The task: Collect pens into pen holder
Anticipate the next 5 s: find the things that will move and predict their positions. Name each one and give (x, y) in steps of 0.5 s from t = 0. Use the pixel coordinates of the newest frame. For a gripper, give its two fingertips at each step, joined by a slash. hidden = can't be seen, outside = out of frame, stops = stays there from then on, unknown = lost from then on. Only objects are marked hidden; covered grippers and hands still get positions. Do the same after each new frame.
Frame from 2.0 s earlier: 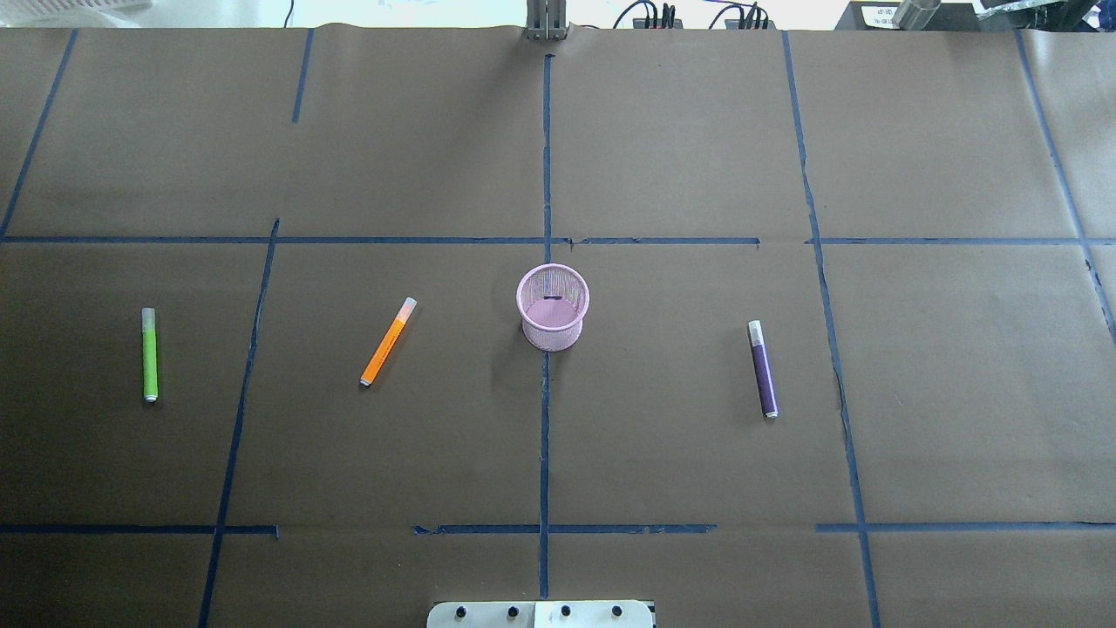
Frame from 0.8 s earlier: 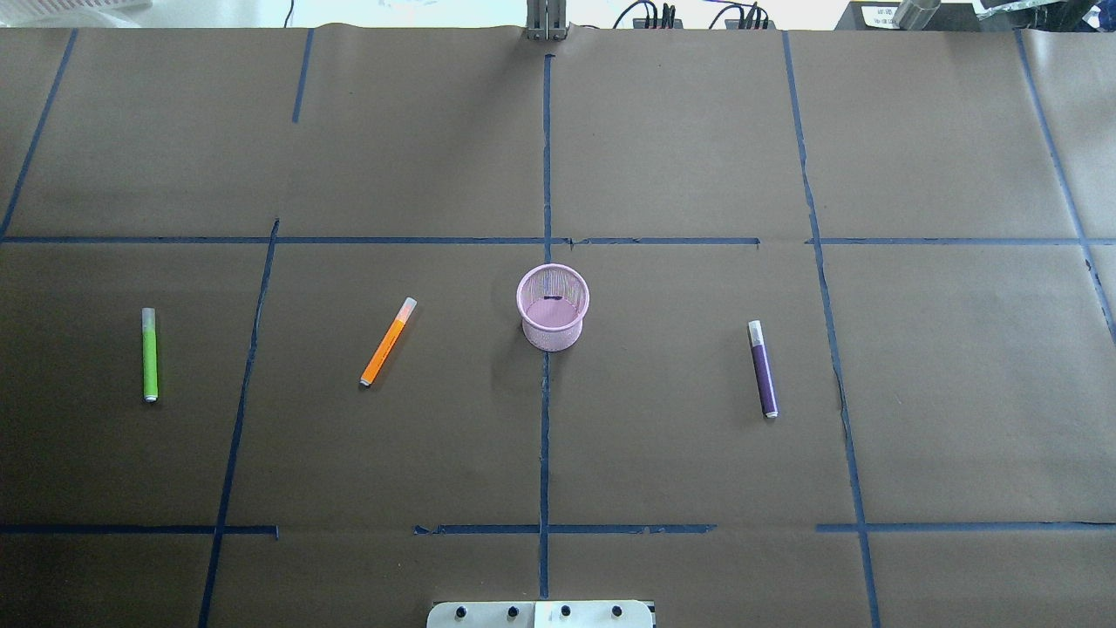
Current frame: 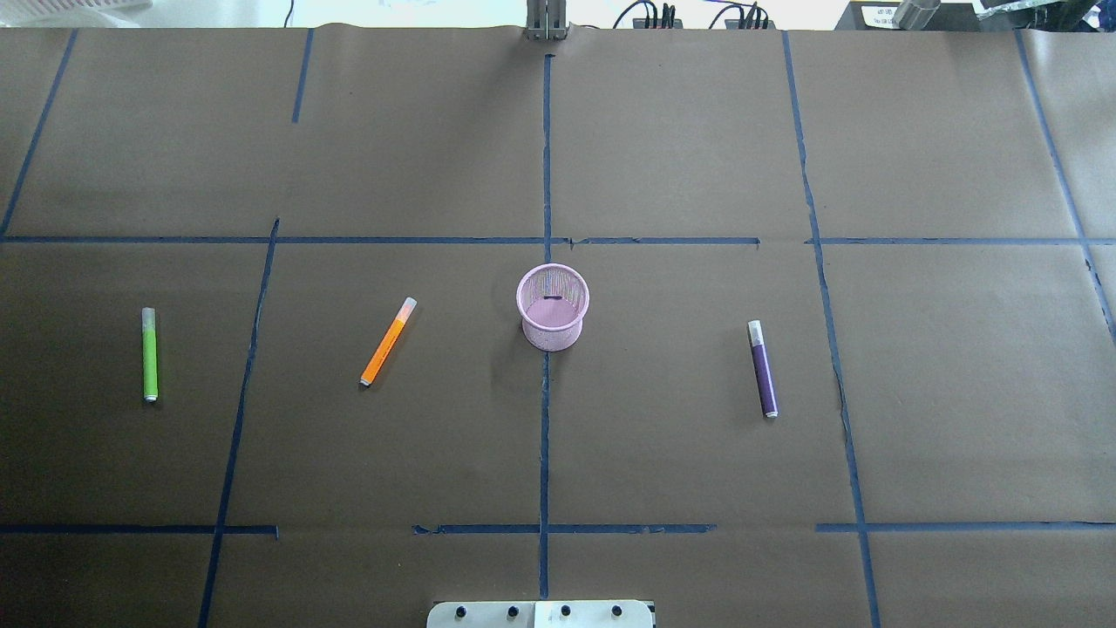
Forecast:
yellow highlighter pen: hidden hidden hidden hidden hidden (1113, 293) (1052, 227) (934, 172) (787, 155) (619, 188) (550, 227)
robot's right gripper: outside outside outside outside outside (1114, 305)/outside (1067, 231)/(1076, 227) (911, 148)/(920, 143) (696, 142)/(706, 136) (559, 178)/(571, 172) (525, 223)/(536, 217)

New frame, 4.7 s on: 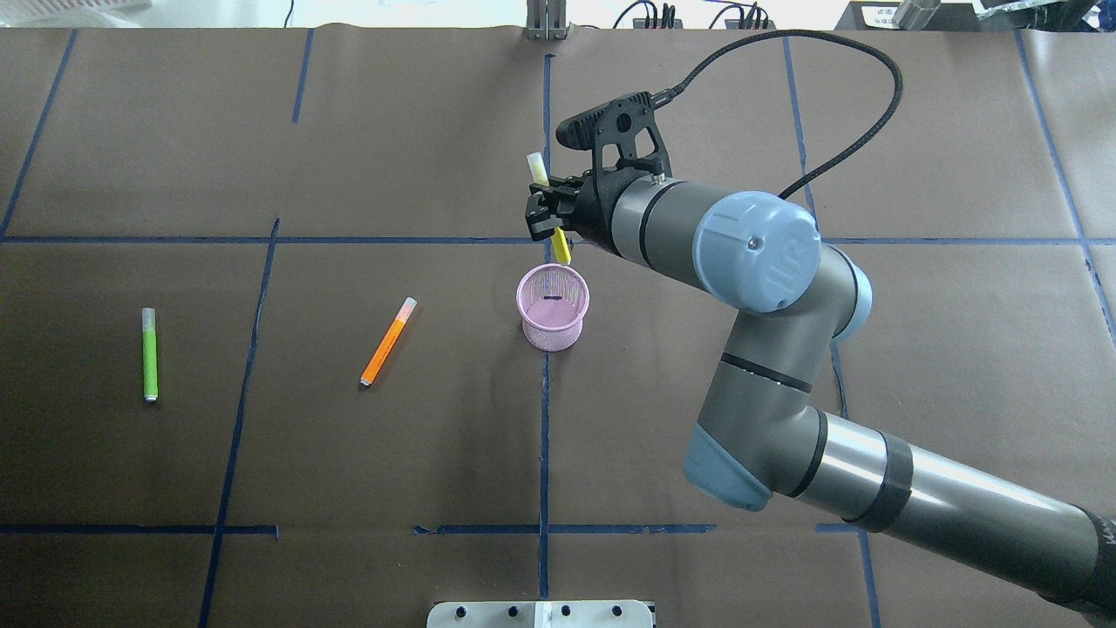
yellow highlighter pen: (549, 208) (550, 240) (551, 271) (551, 293) stops
robot's left gripper: outside outside outside outside outside outside/(16, 259) (21, 295)/(91, 294) (88, 327)/(150, 326) (108, 334)/(158, 334) (118, 338)/(163, 338) (132, 339)/(157, 339)
robot's right gripper: (537, 191)/(549, 185) (525, 245)/(537, 240) (525, 273)/(537, 266) (513, 264)/(554, 248) (539, 233)/(605, 217) (636, 180)/(704, 171) (801, 125)/(867, 105) (962, 108)/(1018, 83) (988, 116)/(1043, 90) stops

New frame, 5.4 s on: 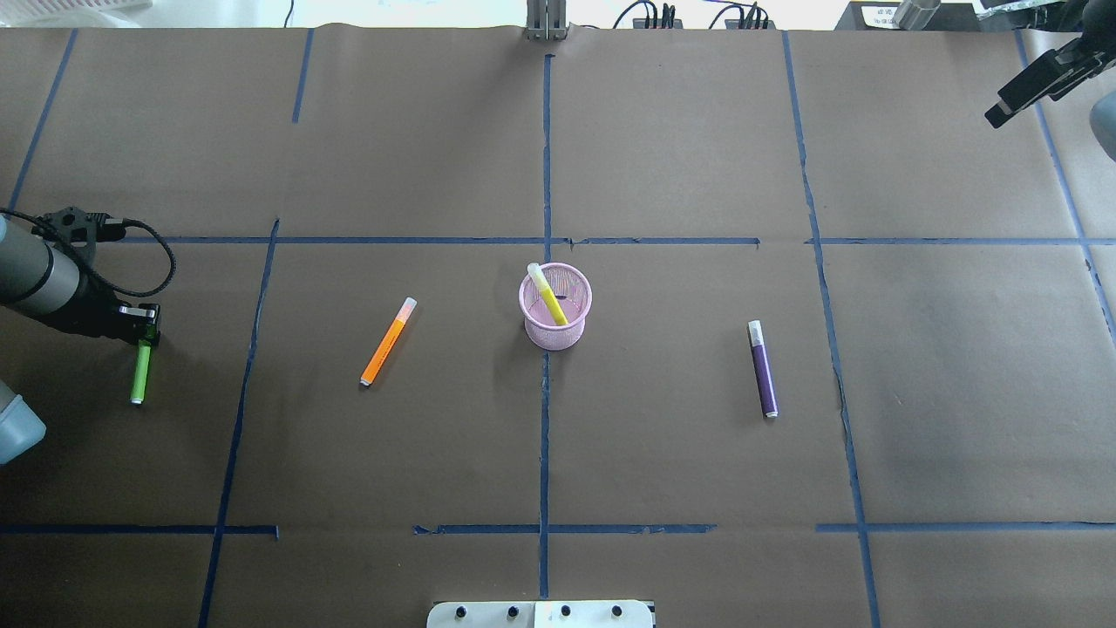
green highlighter pen: (143, 358) (143, 358) (178, 315) (296, 267) (425, 241) (538, 227) (549, 252) (558, 278) (561, 288) stops
robot's left gripper: (136, 341)/(154, 341) (138, 342)/(156, 342) (163, 319)/(175, 320) (275, 232)/(287, 234) (451, 233)/(463, 234) (523, 207)/(537, 206) (549, 217)/(562, 217) (548, 241)/(564, 241) (532, 251)/(596, 253) (476, 270)/(544, 271) (396, 292)/(463, 294)
robot's right gripper: (992, 121)/(1047, 96) (994, 123)/(1049, 98) (997, 125)/(1051, 100) (1006, 132)/(1060, 106) (1010, 137)/(1065, 111) (1010, 137)/(1065, 112) (1010, 137)/(1065, 112) (1010, 138)/(1065, 113) (987, 138)/(1047, 119) (897, 177)/(963, 166) (801, 252)/(872, 246)

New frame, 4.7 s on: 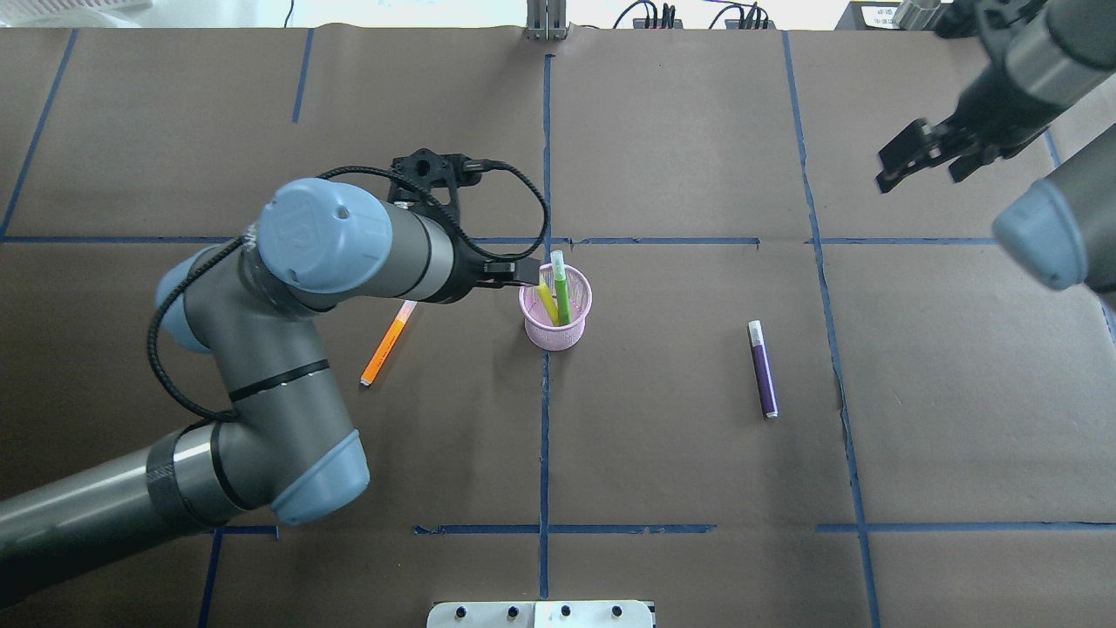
purple highlighter pen: (762, 368) (762, 368) (762, 368) (762, 368) (762, 368) (761, 369) (760, 364) (749, 311) (715, 249) (643, 234) (596, 243)
robot's left gripper: (444, 283)/(511, 283) (381, 290)/(448, 296) (374, 288)/(440, 297) (374, 287)/(439, 296) (373, 287)/(439, 295) (373, 287)/(439, 295) (373, 287)/(440, 295) (374, 287)/(440, 296) (369, 293)/(435, 303) (362, 297)/(427, 307) (359, 297)/(425, 308)
robot's right gripper: (856, 204)/(925, 195) (777, 281)/(847, 275) (744, 344)/(809, 338) (743, 361)/(801, 353) (734, 357)/(783, 350) (740, 353)/(766, 350) (748, 350)/(760, 349) (745, 295)/(758, 293) (715, 220)/(729, 221) (645, 212)/(659, 216) (594, 207)/(607, 211)

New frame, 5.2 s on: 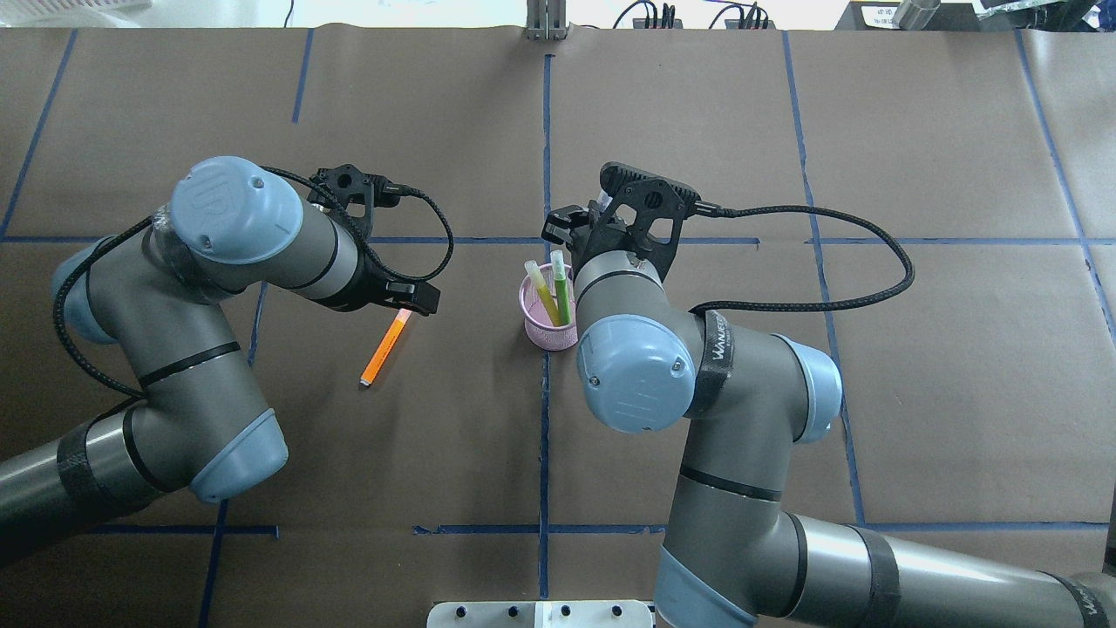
purple highlighter pen: (584, 249) hidden hidden (570, 304) stops
orange highlighter pen: (389, 342) (389, 342) (389, 342) (389, 342) (389, 342) (389, 342) (389, 342) (399, 332) (418, 310) (507, 232) (537, 235)
robot's left gripper: (359, 298)/(425, 309) (360, 298)/(425, 309) (360, 299)/(425, 310) (365, 303)/(428, 313) (375, 310)/(430, 319) (375, 324)/(426, 334) (389, 334)/(415, 339) (397, 325)/(408, 327) (441, 274)/(452, 276) (502, 217)/(514, 220) (553, 228)/(566, 232)
robot's right gripper: (590, 211)/(604, 215) (580, 246)/(593, 249) (564, 239)/(607, 251) (578, 217)/(648, 232) (630, 185)/(705, 196) (643, 180)/(718, 190) (646, 180)/(722, 190) (647, 178)/(723, 189) (654, 180)/(730, 190) stops

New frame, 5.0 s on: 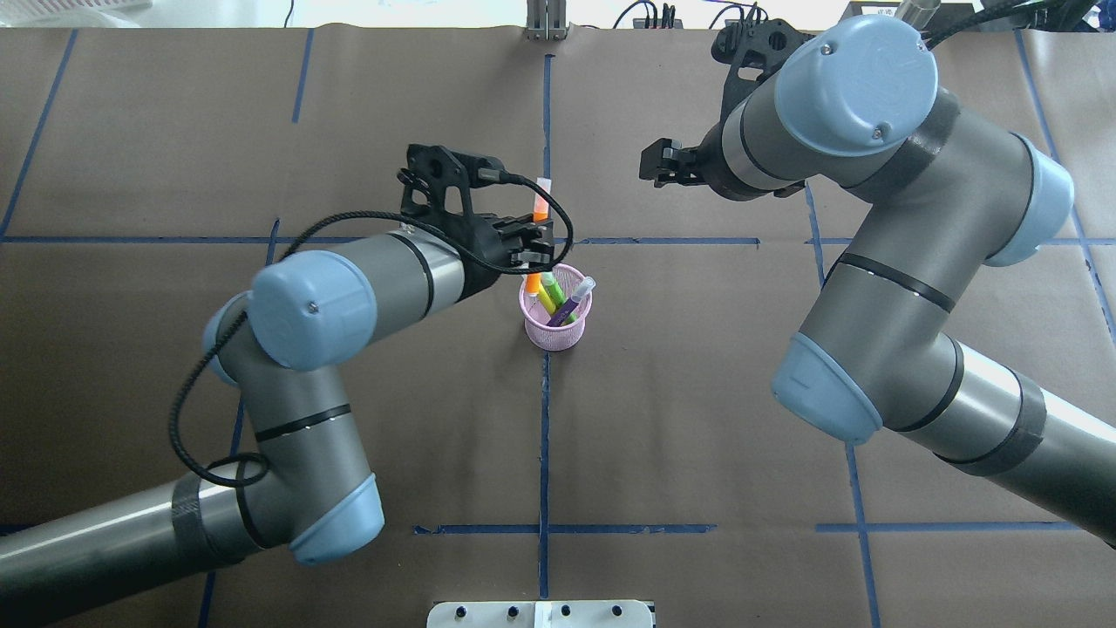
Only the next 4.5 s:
orange highlighter pen: (539, 235) (549, 261) (558, 286) (565, 304) stops
robot's left gripper: (555, 229)/(568, 232) (566, 227)/(578, 230) (555, 230)/(585, 238) (537, 213)/(603, 231) (486, 202)/(551, 217) (351, 220)/(415, 241) (140, 174)/(196, 207) outside outside outside
robot's right gripper: (661, 180)/(738, 189) (664, 180)/(740, 189) (665, 181)/(741, 189) (668, 176)/(745, 185) (706, 166)/(784, 170) (776, 177)/(854, 167) (934, 181)/(1007, 159) outside outside outside

